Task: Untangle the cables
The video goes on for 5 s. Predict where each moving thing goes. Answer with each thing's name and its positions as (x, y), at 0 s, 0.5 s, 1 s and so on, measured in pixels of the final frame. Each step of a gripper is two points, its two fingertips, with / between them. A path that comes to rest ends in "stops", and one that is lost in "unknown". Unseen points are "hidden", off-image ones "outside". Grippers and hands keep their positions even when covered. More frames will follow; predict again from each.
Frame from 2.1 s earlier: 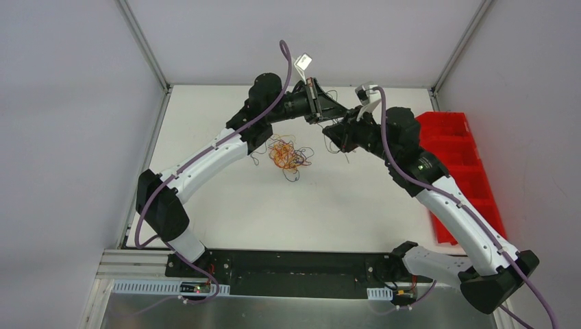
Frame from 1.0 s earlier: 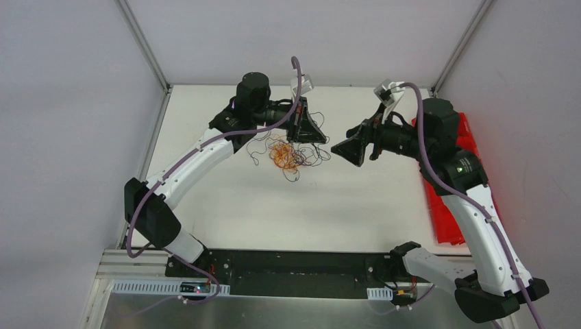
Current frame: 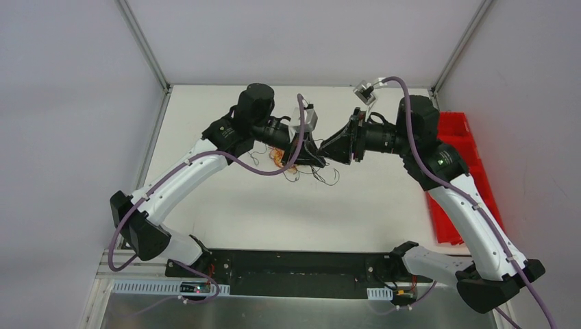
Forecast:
thin black cable: (320, 164) (320, 162) (326, 152) (341, 141) (350, 145) (358, 159) (359, 169) (355, 168) (355, 168) (357, 172) (359, 173)
robot's left gripper: (326, 163)/(326, 164) (329, 163)/(329, 164) (328, 152)/(329, 163) (305, 124)/(314, 144) (304, 123)/(312, 136) (298, 137)/(307, 149) (294, 143)/(304, 155) (292, 146)/(303, 159) stops
robot's right gripper: (316, 152)/(320, 146) (318, 147)/(319, 146) (329, 139)/(329, 139) (368, 122)/(368, 122) (389, 125)/(389, 125) (389, 146)/(389, 146) (376, 169)/(390, 168) (357, 170)/(377, 165) (346, 159)/(364, 155) (334, 174)/(352, 172) (332, 179)/(351, 171)

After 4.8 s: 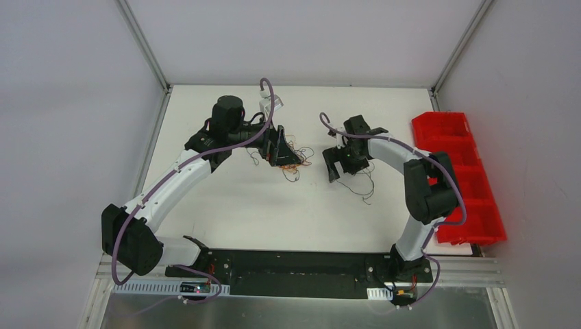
thin black cable: (359, 174) (360, 172) (357, 163) (358, 158) (377, 136) (406, 105) (420, 97) (429, 94) (427, 106) (432, 118) (435, 125)
robot's left gripper: (291, 148)/(302, 160) (291, 149)/(302, 161) (291, 150)/(301, 162) (290, 150)/(301, 162) (290, 148)/(300, 162) (297, 137)/(307, 150) (296, 139)/(307, 153) (294, 141)/(305, 153) (290, 140)/(301, 150) (287, 138)/(297, 147) (287, 137)/(297, 146)
robot's right gripper: (331, 180)/(351, 173) (337, 173)/(355, 164) (338, 164)/(348, 159) (346, 160)/(346, 160) (373, 128)/(373, 128) (404, 97)/(404, 97) (429, 94)/(429, 94) (432, 75)/(432, 75) (424, 112)/(424, 112) (436, 122)/(436, 122) (442, 125)/(442, 125)

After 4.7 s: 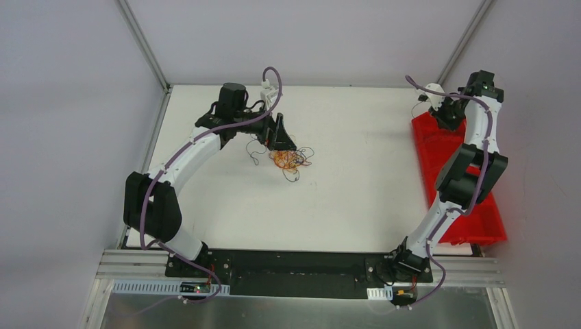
robot's right gripper: (439, 127)/(439, 127) (444, 124)/(444, 124) (446, 128)/(446, 127) (446, 129)/(450, 120) (433, 121)/(442, 107) (398, 128)/(405, 115) (401, 137)/(403, 132) (411, 137)/(411, 137) (433, 129)/(433, 129) (443, 133)/(443, 133) (435, 131)/(437, 126)

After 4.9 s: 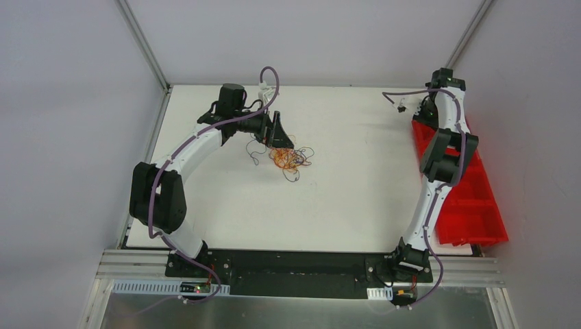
thin dark purple cable: (271, 150) (271, 150) (271, 150) (271, 150) (271, 150) (255, 143) (235, 104) (240, 79) (258, 118) (259, 91) (251, 79)
robot's left gripper: (285, 139)/(295, 145) (285, 139)/(295, 145) (272, 129)/(284, 130) (237, 124)/(257, 124) (260, 147)/(275, 154) (256, 138)/(256, 138) (229, 47)/(230, 48) (229, 33)/(230, 33) (269, 83)/(269, 83) (263, 50)/(264, 50) (237, 3)/(238, 4)
robot's right gripper: (437, 131)/(438, 127) (428, 136)/(432, 126) (408, 119)/(425, 101) (356, 115)/(378, 108) (302, 158)/(322, 154) (293, 162)/(305, 159) (302, 163)/(304, 162) (303, 171)/(321, 164) (302, 121)/(319, 101) (273, 142)/(286, 130) (276, 144)/(276, 144)

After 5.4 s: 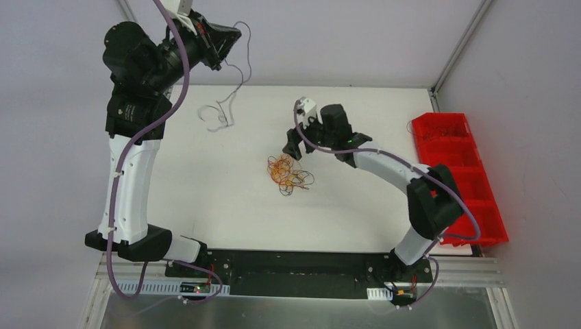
thin dark purple cable: (227, 88) (283, 121) (290, 126) (330, 119) (403, 166) (452, 191) (463, 187) stops
robot's left gripper: (239, 29)/(240, 30) (280, 83)/(280, 83) (291, 84)/(292, 84) (278, 81)/(289, 80) (275, 113)/(295, 116) (278, 116)/(297, 119) stops
robot's right gripper: (283, 150)/(298, 136) (301, 126)/(319, 102) (276, 130)/(288, 114) (314, 111)/(314, 111) (414, 141)/(414, 141) (464, 180)/(464, 180) (478, 196)/(478, 196) (475, 207)/(475, 207) (490, 211)/(490, 210) (493, 219)/(500, 210) (480, 199)/(489, 186)

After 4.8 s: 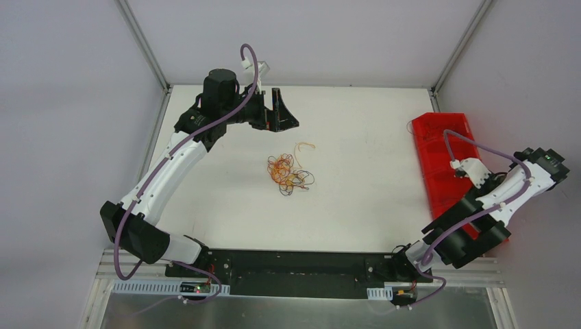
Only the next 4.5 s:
robot's right gripper: (484, 217)/(493, 203) (448, 194)/(458, 188) (459, 189)/(468, 187) (465, 192)/(474, 190) (463, 197)/(470, 195) (465, 191)/(465, 191) (447, 194)/(455, 191) (442, 200)/(453, 193) (438, 203)/(454, 191) (444, 202)/(454, 195)

